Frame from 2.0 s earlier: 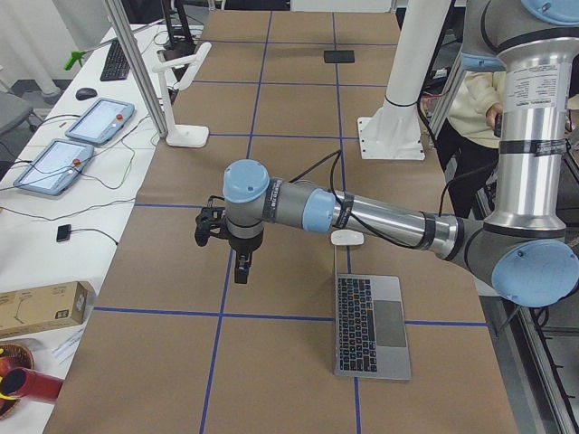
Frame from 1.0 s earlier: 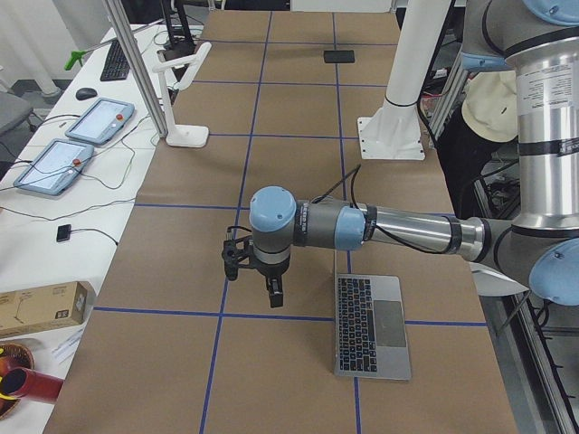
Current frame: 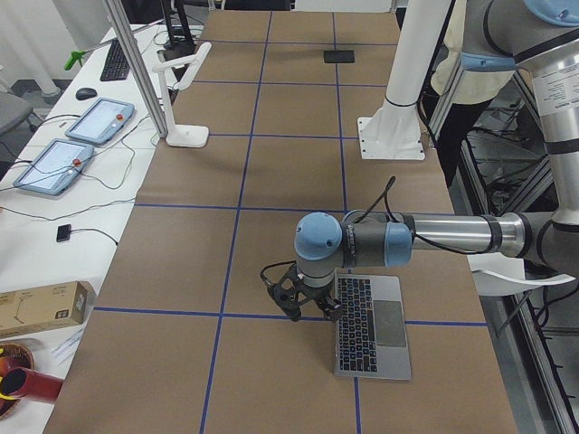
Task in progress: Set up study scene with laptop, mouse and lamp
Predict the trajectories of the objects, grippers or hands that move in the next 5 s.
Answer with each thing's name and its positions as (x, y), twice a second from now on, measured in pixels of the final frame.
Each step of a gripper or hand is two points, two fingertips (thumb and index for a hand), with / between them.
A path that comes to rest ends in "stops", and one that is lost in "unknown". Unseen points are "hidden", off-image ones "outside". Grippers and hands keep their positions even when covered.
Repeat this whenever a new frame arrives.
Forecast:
grey laptop: (364, 318) (364, 318) (364, 318) (364, 318) (363, 319) (360, 321) (357, 324) (350, 322) (336, 308) (316, 281) (296, 255)
robot's left gripper: (332, 319)/(306, 295) (348, 319)/(317, 301) (354, 313)/(321, 301) (356, 314)/(323, 303) (358, 316)/(325, 304) (357, 319)/(325, 308) (339, 314)/(325, 309) (320, 302)/(318, 301) (312, 275)/(310, 274) (299, 242)/(297, 241) (278, 212)/(276, 211)

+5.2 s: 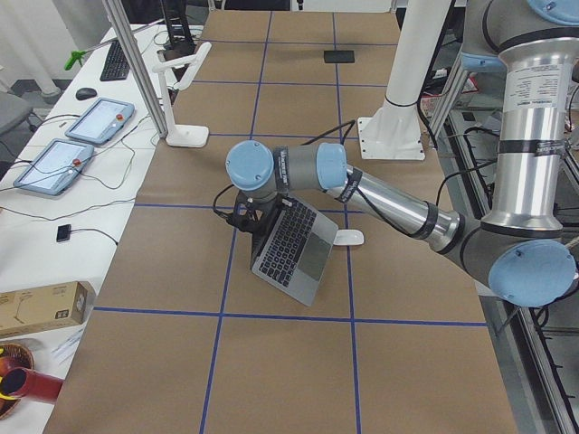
grey laptop: (289, 246) (272, 204) (269, 181) (268, 160) (265, 157) (263, 155) (261, 150) (257, 143) (251, 142) (244, 142) (238, 142)
robot's left gripper: (270, 200)/(268, 199) (250, 163)/(248, 162) (251, 132)/(249, 132) (245, 116)/(244, 116) (248, 115)/(246, 115) (246, 114)/(244, 114) (238, 107)/(237, 107) (234, 108)/(233, 107) (230, 108)/(229, 108) (226, 111)/(225, 110) (218, 115)/(217, 114)

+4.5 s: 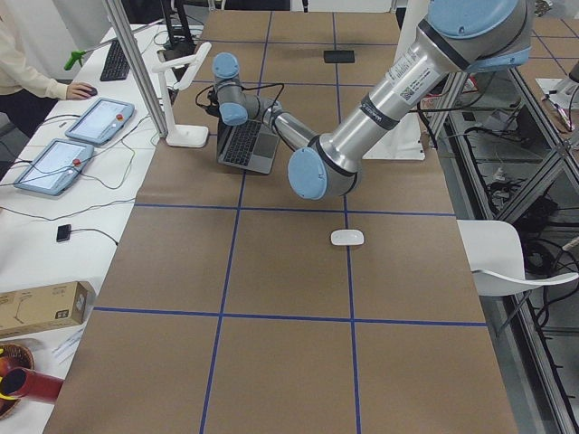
grey laptop: (244, 142) (238, 142) (232, 142) stops
robot's left gripper: (227, 111)/(225, 110) (218, 115)/(217, 114) (216, 115)/(215, 114) (223, 116)/(212, 111) (235, 118)/(217, 106) (249, 119)/(231, 104) (252, 137)/(235, 119) (246, 169)/(232, 147) (243, 217)/(235, 191) (243, 248)/(240, 220) (249, 255)/(247, 226)
robot's right gripper: (308, 9)/(307, 0) (308, 8)/(307, 0) (308, 9)/(307, 1) (308, 9)/(307, 1) (309, 9)/(307, 1) (308, 9)/(307, 1) (310, 10)/(309, 2) (310, 11)/(309, 3) (311, 11)/(310, 3) (313, 16)/(313, 9) (319, 27)/(319, 24)

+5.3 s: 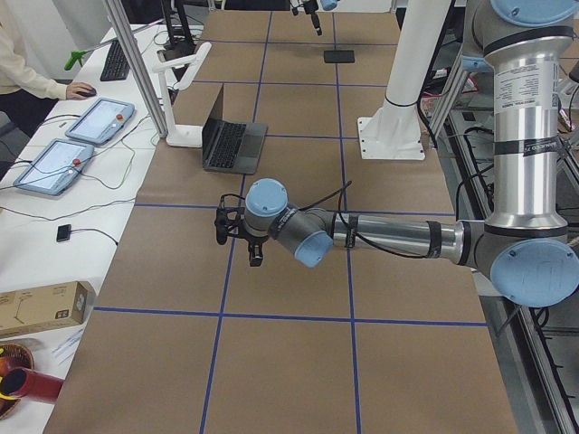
black mouse pad: (339, 56) (339, 56) (339, 56) (339, 56) (340, 57) (341, 58) (337, 57) (320, 51) (303, 45) (286, 42) (270, 47)
human hand on the right: (86, 86)/(94, 89) (86, 86)/(95, 89) (86, 86)/(95, 90) (86, 87)/(95, 90) (86, 87)/(95, 90) (85, 87)/(94, 90) (85, 87)/(93, 90) (84, 86)/(93, 90) (84, 86)/(92, 90) (80, 82)/(88, 87) (75, 68)/(81, 76)
robot's left gripper: (252, 260)/(252, 231) (257, 264)/(257, 235) (260, 267)/(260, 238) (264, 269)/(265, 240) (264, 269)/(265, 240) (263, 270)/(264, 241) stops
robot's right gripper: (323, 34)/(323, 32) (330, 42)/(329, 40) (333, 45)/(332, 42) (337, 49)/(335, 46) (339, 51)/(337, 48) (339, 52)/(338, 50) (339, 52)/(339, 52) (328, 43)/(328, 42) (307, 32)/(307, 32) (285, 30)/(285, 30) (271, 36)/(271, 35)

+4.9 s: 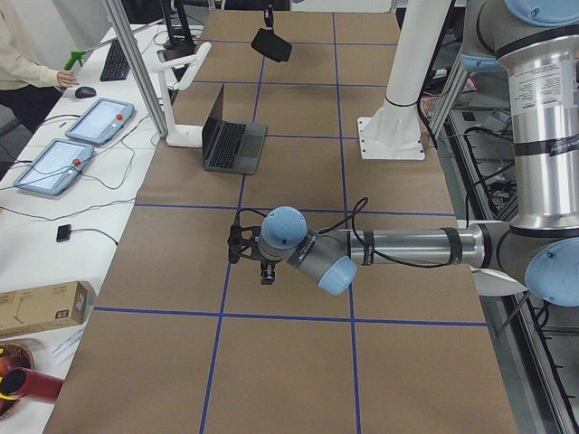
black mouse pad: (271, 45) (264, 53) (259, 60) (255, 67) (252, 74) (255, 93) (256, 102) stops
human hand on the right: (71, 73)/(78, 81) (87, 51)/(91, 57) (98, 41)/(102, 47) (107, 39)/(112, 45) (116, 36)/(122, 44) (94, 63)/(100, 71) (85, 81)/(92, 87) (87, 86)/(95, 90) stops
robot's left gripper: (264, 274)/(265, 243) (263, 275)/(265, 244) (263, 275)/(264, 244) (263, 275)/(264, 244) (262, 275)/(264, 244) (262, 274)/(264, 243) (263, 281)/(263, 250) (269, 276)/(265, 245) (284, 253)/(278, 226) (299, 238)/(293, 213) (317, 236)/(313, 214)
robot's right gripper: (274, 34)/(274, 34) (264, 43)/(264, 43) (259, 52)/(259, 52) (255, 58)/(255, 58) (253, 61)/(253, 59) (251, 63)/(254, 55) (253, 64)/(257, 53) (265, 58)/(266, 47) (277, 44)/(275, 33) (284, 29)/(280, 18) (288, 24)/(283, 14)

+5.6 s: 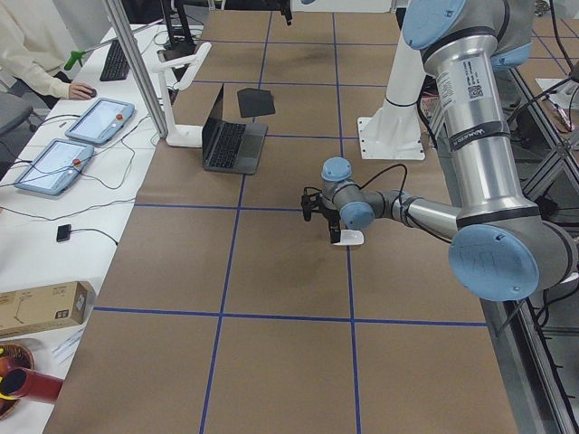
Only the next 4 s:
white computer mouse: (347, 238) (347, 238) (347, 238) (347, 238) (347, 238) (347, 235) (347, 231) (343, 209) (331, 182)
human hand on the right: (86, 87)/(94, 90) (86, 87)/(94, 90) (70, 84)/(74, 91) (89, 66)/(94, 72) (115, 44)/(122, 49) (135, 30)/(142, 28) (155, 16)/(162, 8) stops
robot's left gripper: (334, 243)/(332, 222) (343, 247)/(342, 227) (346, 248)/(345, 229) (346, 247)/(346, 231) (347, 246)/(346, 232) (347, 245)/(346, 232) (347, 237)/(346, 224) (341, 212)/(341, 199) (329, 188)/(330, 174)

